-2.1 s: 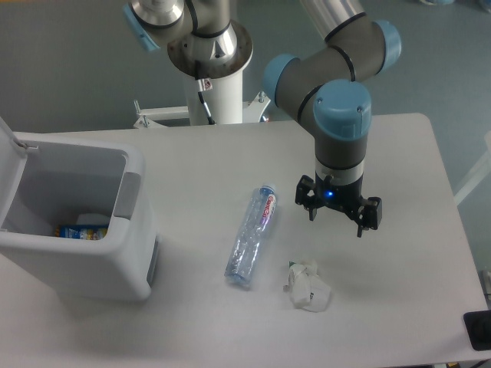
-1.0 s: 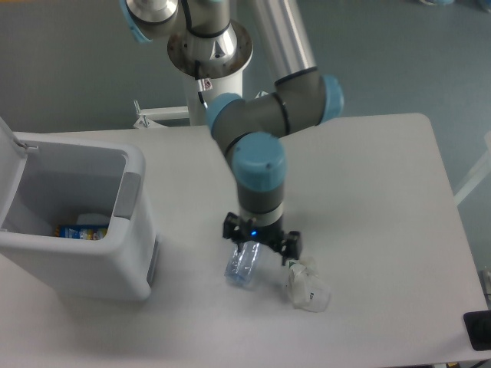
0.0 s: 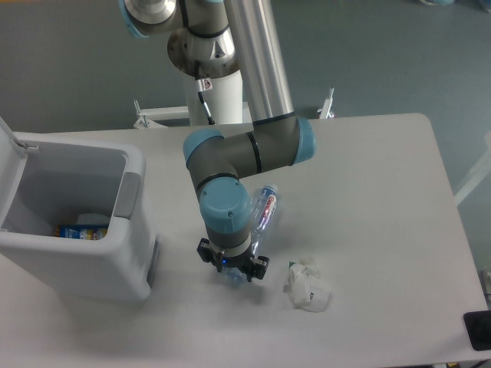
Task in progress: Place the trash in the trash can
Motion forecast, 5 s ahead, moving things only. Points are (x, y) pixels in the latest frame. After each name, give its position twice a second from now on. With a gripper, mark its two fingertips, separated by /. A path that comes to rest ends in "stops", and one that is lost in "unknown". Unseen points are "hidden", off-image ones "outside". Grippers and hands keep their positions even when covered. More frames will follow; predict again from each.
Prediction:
clear plastic bottle: (252, 237) (254, 250) (263, 270) (267, 280) (201, 215) (88, 185) (40, 189) (67, 205) (61, 205) stops
gripper: (251, 277)/(223, 268) (250, 285)/(236, 281) (268, 312)/(251, 312) (298, 313)/(276, 312) (214, 226)/(184, 214) (65, 190)/(35, 173) (34, 211)/(4, 191) (66, 223)/(1, 181) (295, 271)/(242, 261) (360, 263)/(314, 268) (335, 269)/(292, 273)

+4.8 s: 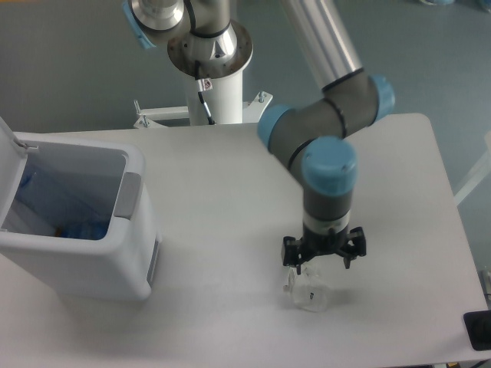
crumpled white wrapper: (308, 287) (308, 287) (308, 289) (307, 292) (314, 303) (304, 297) (237, 266) (119, 222) hidden hidden hidden
gripper: (348, 262)/(304, 267) (321, 277)/(279, 280) (304, 284)/(288, 285) (292, 290)/(292, 290) (303, 303)/(303, 303) (312, 303)/(312, 303) (234, 263)/(234, 263) (113, 220)/(113, 220) (99, 202)/(36, 181) (133, 206)/(73, 187) (298, 247)/(243, 243)

